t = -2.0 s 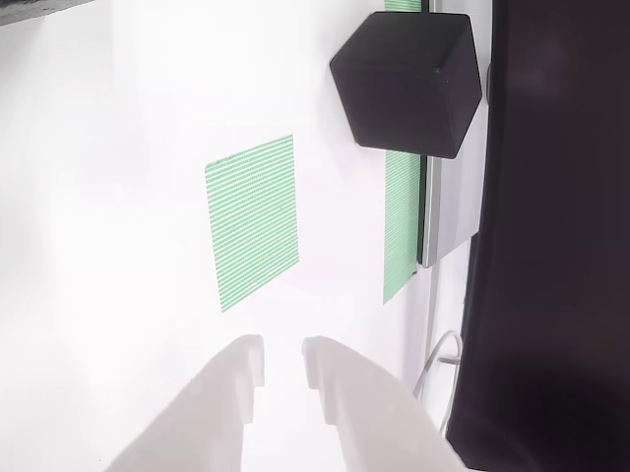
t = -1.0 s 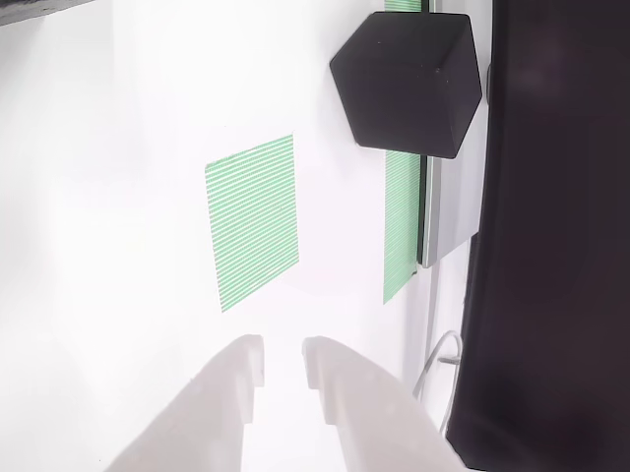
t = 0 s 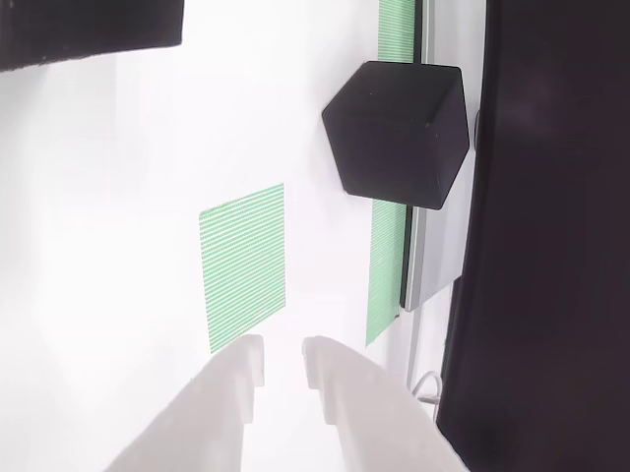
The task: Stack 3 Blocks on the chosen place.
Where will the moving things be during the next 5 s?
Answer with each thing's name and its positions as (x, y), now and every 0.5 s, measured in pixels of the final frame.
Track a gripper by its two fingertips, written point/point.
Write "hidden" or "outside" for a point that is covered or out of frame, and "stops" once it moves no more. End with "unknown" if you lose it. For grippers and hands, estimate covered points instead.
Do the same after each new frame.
black cube with seam: (84, 15) (63, 112) (110, 227) (253, 225) (360, 235) (424, 294) (452, 327) (426, 322) (399, 317) (389, 315) (389, 315)
smooth black cube: (398, 133) (404, 223) (482, 288) (568, 314) hidden hidden hidden hidden (618, 59) (612, 52) (610, 69)
white gripper: (258, 336)/(308, 338) (258, 336)/(308, 338) (258, 336)/(316, 337) (258, 336)/(453, 340) (258, 335)/(622, 350) (258, 335)/(624, 351) (258, 335)/(611, 349) (257, 335)/(576, 343) (256, 335)/(542, 337) (256, 335)/(528, 334) (256, 335)/(528, 334)

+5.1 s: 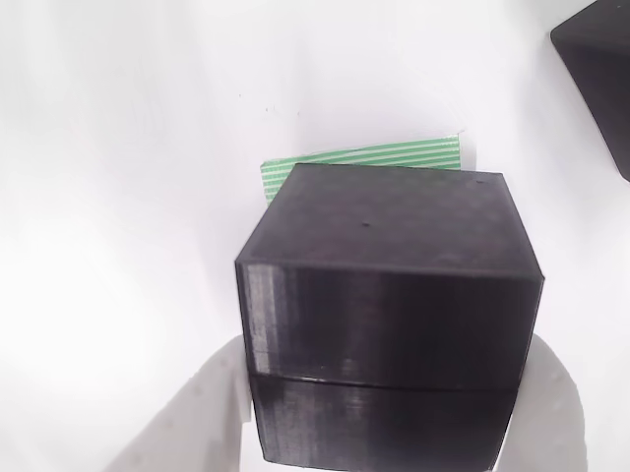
black cube with seam: (389, 315) (391, 318) (408, 311) (307, 210) (175, 208) (96, 301) (57, 317) (45, 317) (33, 338) (34, 318) (87, 204)
smooth black cube: (610, 74) (614, 69) hidden (555, 26) (379, 32) (358, 172) (401, 251) (449, 277) (434, 308) (386, 321) (385, 315)
white gripper: (256, 335)/(528, 334) (257, 335)/(534, 334) (256, 335)/(611, 347) (258, 335)/(624, 350) (258, 335)/(624, 350) (258, 335)/(606, 345) (258, 335)/(595, 343) (258, 335)/(595, 343) (258, 335)/(570, 338) (256, 335)/(527, 331) (255, 334)/(521, 330)

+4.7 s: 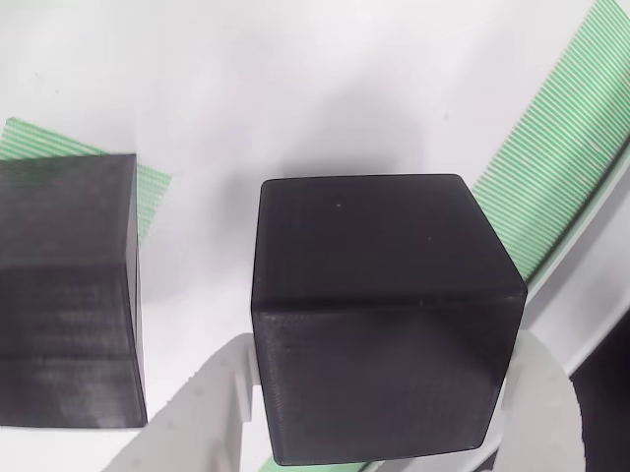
black cube with seam: (44, 292) (115, 145) (300, 182) (330, 194) (337, 202) (337, 172) (426, 60) hidden hidden hidden hidden
smooth black cube: (385, 315) (385, 315) (385, 315) (385, 315) (385, 315) (392, 267) (498, 136) hidden hidden hidden hidden
smooth black cube: hidden hidden (20, 382) (19, 388) (18, 395) (19, 372) (80, 260) (260, 237) (426, 254) (430, 318) (406, 344)
white gripper: (255, 334)/(521, 330) (255, 334)/(521, 330) (255, 334)/(521, 330) (255, 334)/(521, 330) (255, 334)/(521, 330) (257, 334)/(544, 333) (258, 334)/(550, 334) (258, 334)/(563, 336) (258, 334)/(576, 338) (258, 334)/(576, 338) (256, 334)/(549, 334)

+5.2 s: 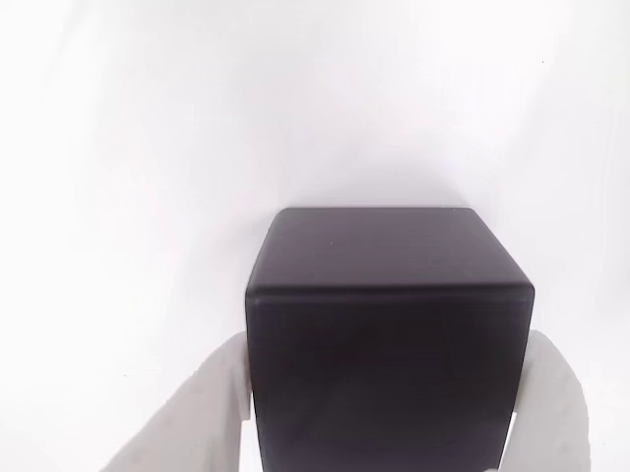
black cube with seam: hidden hidden (584, 38) (373, 20) (219, 104) (254, 159) (250, 179) (226, 177) (224, 172) (202, 154) (202, 153)
smooth black cube: hidden hidden hidden (450, 48) (277, 154) (315, 206) (305, 231) (285, 236) (282, 229) (258, 244) (258, 243)
smooth black cube: (389, 344) (387, 344) (387, 344) (387, 344) (387, 344) (387, 344) (387, 344) (387, 342) (387, 342) (423, 167) (430, 176)
white gripper: (254, 333)/(531, 330) (254, 333)/(528, 330) (254, 333)/(528, 331) (254, 333)/(528, 331) (254, 333)/(528, 331) (254, 333)/(528, 331) (254, 333)/(528, 331) (254, 333)/(528, 332) (254, 333)/(528, 332) (258, 334)/(627, 351) (258, 334)/(627, 351)

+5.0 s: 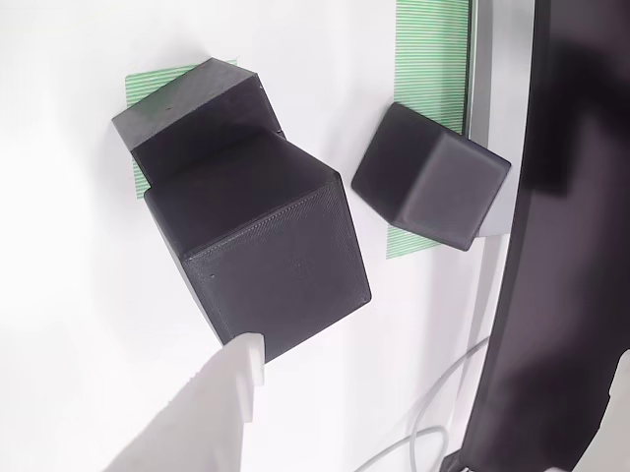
black cube with seam: (202, 153) (207, 130) hidden hidden hidden hidden hidden hidden hidden hidden hidden
smooth black cube: (258, 243) (261, 216) (285, 64) (416, 12) (600, 39) (618, 25) hidden hidden hidden hidden hidden
smooth black cube: (430, 176) (396, 177) (431, 76) (508, 59) (571, 138) (561, 113) (586, 233) (565, 277) (529, 279) (467, 302) (405, 313)
white gripper: (258, 334)/(627, 351) (258, 334)/(627, 351) (258, 334)/(627, 351) (258, 334)/(627, 351) (258, 334)/(627, 351) (258, 334)/(628, 353) (258, 335)/(628, 383) (258, 335)/(628, 384) (258, 335)/(628, 379) (258, 335)/(615, 352) (257, 334)/(541, 335)

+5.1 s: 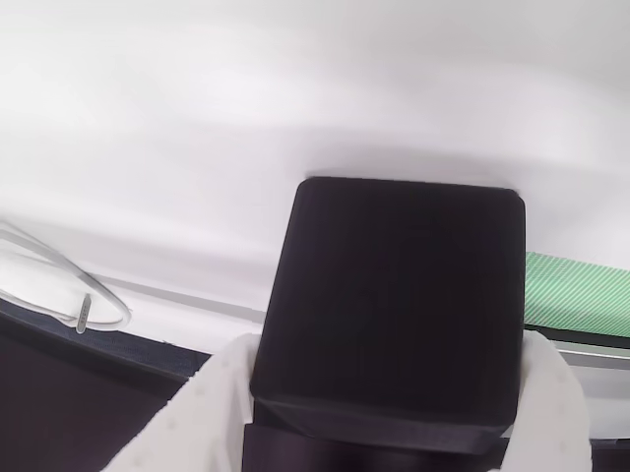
smooth black cube: hidden hidden hidden hidden hidden hidden (427, 11) (449, 18) (443, 31) (445, 49) (438, 39)
smooth black cube: (393, 315) (393, 301) (394, 287) (394, 278) stops

